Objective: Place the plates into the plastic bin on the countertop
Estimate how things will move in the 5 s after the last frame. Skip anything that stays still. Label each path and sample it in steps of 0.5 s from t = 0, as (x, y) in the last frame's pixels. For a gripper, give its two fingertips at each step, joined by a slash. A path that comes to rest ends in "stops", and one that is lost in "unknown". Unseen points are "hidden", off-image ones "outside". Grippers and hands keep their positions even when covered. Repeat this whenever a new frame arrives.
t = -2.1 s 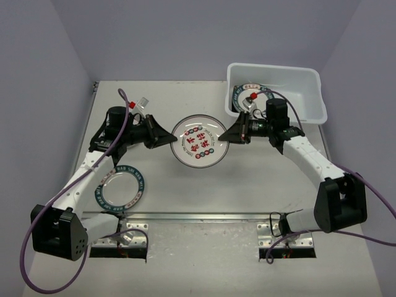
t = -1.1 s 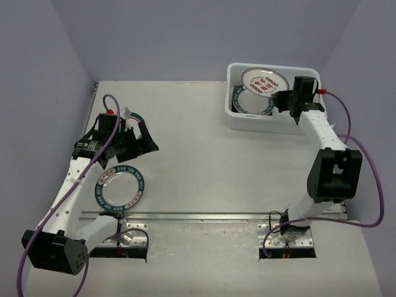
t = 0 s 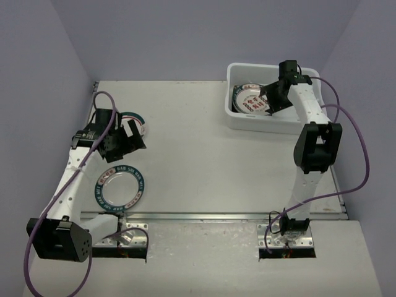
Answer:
plate with green and red rings: (125, 129) (125, 129) (125, 129) (125, 129) (126, 127) (154, 126) (183, 131) (205, 128) (234, 105) (260, 85) (255, 100)
robot's left gripper: (124, 156)/(145, 147) (92, 158)/(109, 141) (101, 161)/(113, 144) (107, 151)/(115, 138) (114, 142)/(115, 140) (152, 128)/(152, 128) (173, 138)/(173, 138) (169, 140)/(179, 130) (141, 156)/(159, 147) (139, 168)/(158, 160) (133, 163)/(153, 155)
robot's right gripper: (262, 97)/(266, 110) (237, 76)/(247, 89) (216, 131)/(226, 140) (220, 144)/(229, 152) (232, 134)/(238, 145) (229, 133)/(236, 145) (218, 132)/(223, 135) (218, 133)/(218, 133) (269, 113)/(269, 113) (265, 91)/(265, 95) (259, 90)/(262, 107)

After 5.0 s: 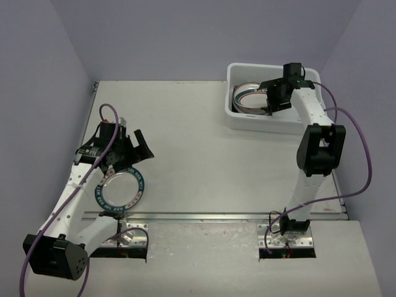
plate with lettered green rim: (119, 188) (119, 188) (119, 188) (119, 188) (119, 188) (129, 169) (151, 137) (262, 85) (258, 96) (255, 98) (255, 98)
robot's left gripper: (133, 164)/(153, 156) (128, 155)/(149, 147) (109, 136)/(132, 126) (98, 150)/(120, 135) (100, 157)/(121, 142) (103, 156)/(125, 142) (105, 154)/(126, 140) (120, 159)/(141, 149) (123, 156)/(144, 147) (127, 153)/(148, 146) (124, 128)/(146, 123)
robot's right gripper: (259, 91)/(262, 107) (252, 93)/(258, 111) (186, 107)/(202, 110) (151, 197)/(167, 193) (142, 192)/(157, 191) (141, 186)/(141, 186) (169, 138)/(169, 138) (274, 92)/(274, 92) (269, 89)/(270, 101) (260, 89)/(271, 107) (269, 121)/(290, 127)

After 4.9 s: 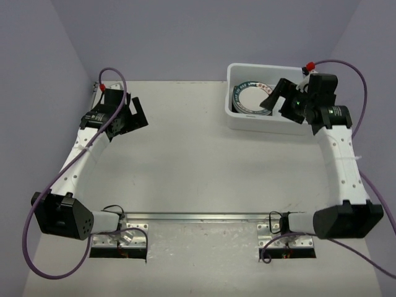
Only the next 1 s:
robot's left gripper: (123, 129)/(145, 123) (119, 133)/(142, 128) (115, 134)/(138, 129)
robot's right gripper: (263, 104)/(281, 113) (276, 149)/(299, 154) (277, 153)/(301, 156)

